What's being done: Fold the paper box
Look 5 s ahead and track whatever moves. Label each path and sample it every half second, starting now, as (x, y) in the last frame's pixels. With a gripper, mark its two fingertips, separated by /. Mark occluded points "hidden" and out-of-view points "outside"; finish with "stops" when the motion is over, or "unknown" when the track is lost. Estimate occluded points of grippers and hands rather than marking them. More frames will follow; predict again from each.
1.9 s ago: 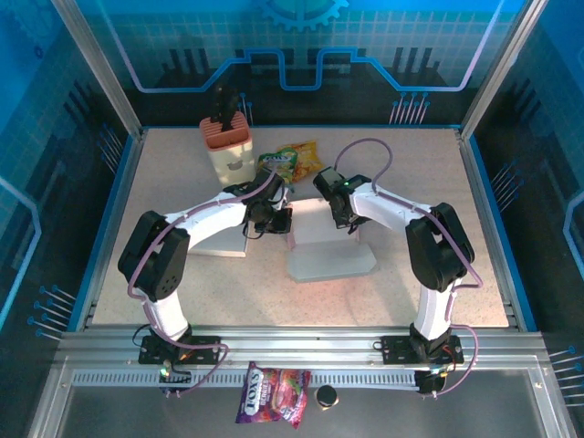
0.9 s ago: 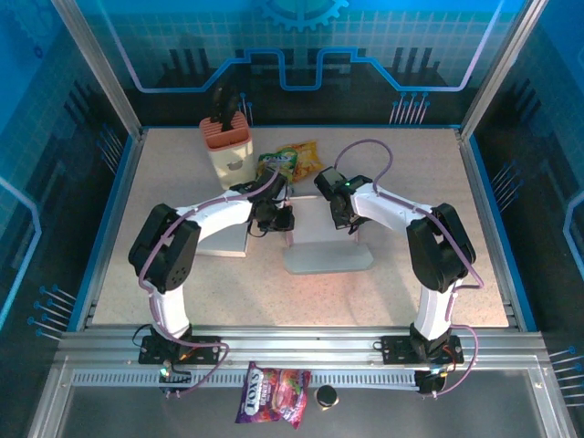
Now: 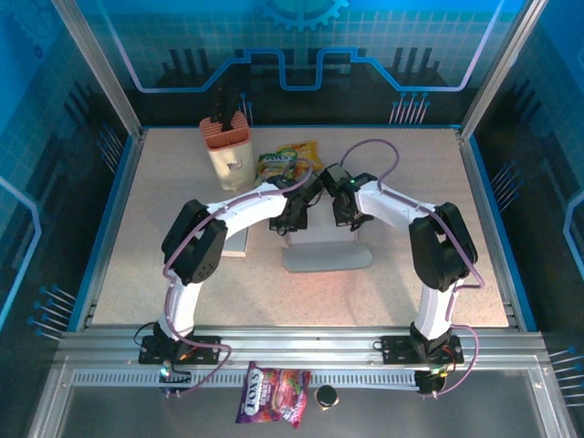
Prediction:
robot's right gripper: (355, 218)/(356, 218) (354, 217)/(355, 217) (354, 217)/(354, 217) (353, 216)/(353, 216) (346, 207)/(363, 208) (348, 221)/(359, 223) (350, 222)/(357, 223) stops

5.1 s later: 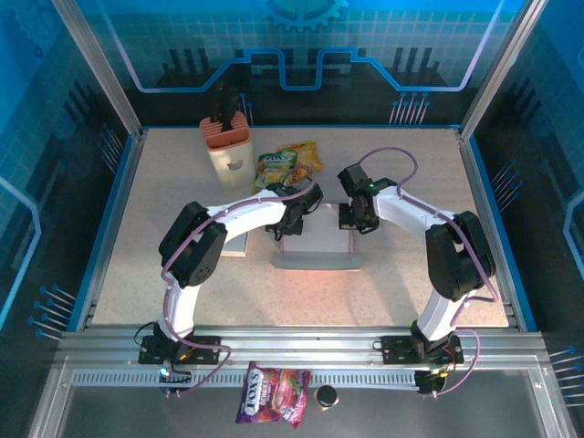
pink paper box: (317, 237) (317, 238) (324, 234) (341, 230) (360, 230) (361, 234) (361, 239) (354, 236) (346, 230) (343, 214) (342, 207)
robot's left gripper: (279, 227)/(282, 227) (278, 227)/(283, 228) (280, 213)/(295, 214) (265, 203)/(280, 201) (268, 239)/(281, 238) (293, 243)/(304, 241) (300, 231)/(311, 229) (286, 230)/(297, 228) (278, 234)/(289, 233) (269, 246)/(281, 246) (275, 227)/(288, 227)
robot's right gripper: (351, 225)/(352, 225) (351, 225)/(352, 225) (356, 228)/(357, 228) (383, 241)/(383, 241) (387, 262)/(387, 262) (376, 239)/(383, 253) (328, 202)/(347, 204) (321, 215)/(331, 216) (338, 185)/(338, 185) (355, 175)/(355, 175) (365, 148)/(375, 159)

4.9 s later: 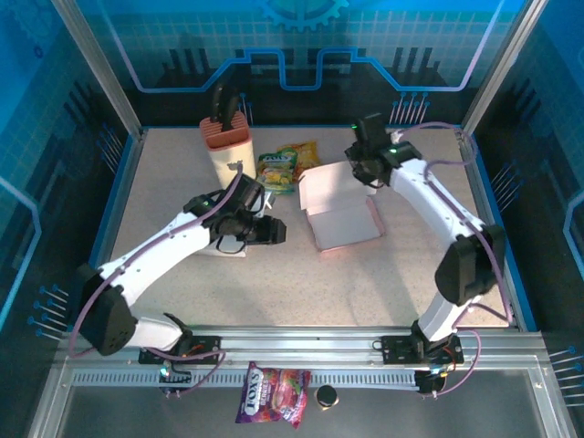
pink paper box: (341, 207) (342, 205) (342, 205) (341, 205) (338, 203) (334, 197) (334, 190) (341, 194) (347, 205) (351, 216) (352, 218)
robot's left gripper: (270, 238)/(283, 238) (287, 194)/(300, 196) (290, 193)/(302, 196) (294, 191)/(303, 193) (300, 190)/(301, 190) (295, 179)/(296, 179) (301, 166)/(302, 166) (307, 184)/(308, 184) (314, 197)/(315, 197) (319, 204)/(319, 204) (317, 205)/(317, 205)
robot's right gripper: (354, 156)/(360, 166) (389, 166)/(406, 165) (377, 176)/(391, 170) (371, 177)/(378, 173) (371, 176)/(371, 175) (367, 173)/(367, 173) (366, 172)/(367, 171) (371, 184)/(371, 184) (371, 197)/(381, 197) (373, 213)/(392, 226) (371, 205)/(378, 226)

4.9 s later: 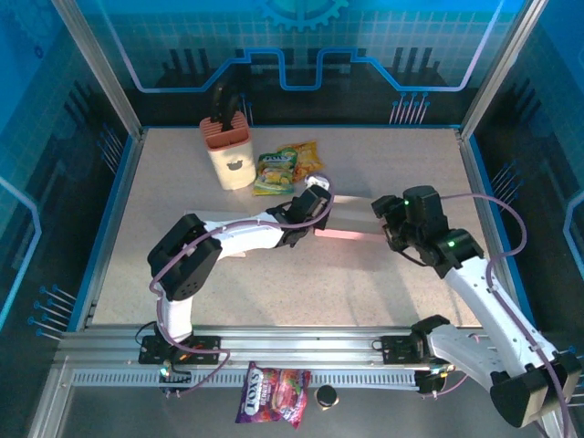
robot's left gripper: (317, 205)/(317, 205) (316, 205)/(316, 205) (316, 205)/(316, 205) (310, 207)/(317, 210) (295, 220)/(308, 222) (304, 225)/(316, 222) (312, 232)/(323, 229) stops
robot's right gripper: (376, 207)/(385, 228) (359, 193)/(360, 211) (355, 193)/(355, 201) (353, 204)/(353, 204) (354, 221)/(354, 221) (354, 232)/(354, 232) (353, 234)/(353, 236) (378, 209)/(391, 225) (380, 212)/(394, 219) (374, 219)/(383, 223) (373, 221)/(380, 223)

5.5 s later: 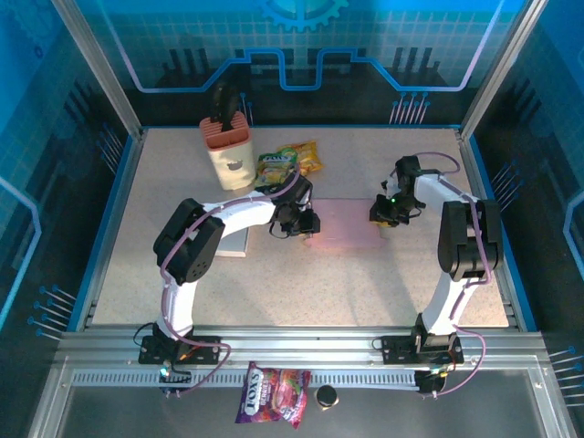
pink paper box: (345, 224) (345, 224) (347, 224) (343, 222) (340, 222) (340, 220) (333, 240) (328, 246) (335, 236) (335, 227) (334, 227)
robot's left gripper: (308, 232)/(316, 231) (310, 232)/(314, 232) (312, 231)/(312, 231) (309, 231)/(309, 231) (303, 224)/(312, 221) (313, 212)/(324, 225) (298, 235)/(305, 261) (298, 237)/(303, 259) (306, 228)/(311, 242) (308, 227)/(313, 237) (309, 231)/(314, 241)
robot's right gripper: (372, 222)/(377, 224) (372, 223)/(376, 224) (373, 215)/(386, 221) (361, 214)/(374, 224) (357, 217)/(363, 225) (359, 218)/(362, 227) (354, 235)/(356, 245) (350, 242)/(352, 252) (358, 230)/(359, 250) (369, 207)/(370, 228) (367, 212)/(373, 227)

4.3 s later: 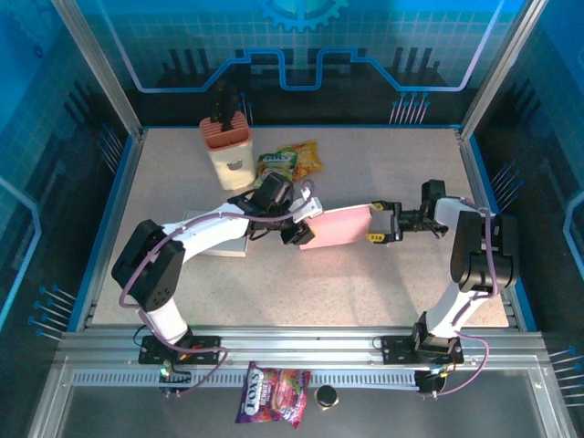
pink paper box: (335, 227) (334, 227) (334, 228) (335, 229) (336, 231) (337, 233) (336, 235) (330, 238) stops
robot's left gripper: (308, 225)/(313, 235) (306, 227)/(312, 238) (310, 232)/(316, 243) (312, 234)/(318, 245) (312, 233)/(318, 246) (312, 234)/(318, 246) (310, 233)/(315, 245) (298, 237)/(302, 248) stops
robot's right gripper: (364, 213)/(365, 234) (389, 198)/(393, 216) (348, 222)/(354, 237) (344, 216)/(348, 229) (345, 221)/(348, 231) (346, 226)/(348, 231) (361, 198)/(369, 207) (374, 210)/(383, 212) (367, 218)/(377, 217) (365, 218)/(372, 217) (365, 218)/(372, 216)

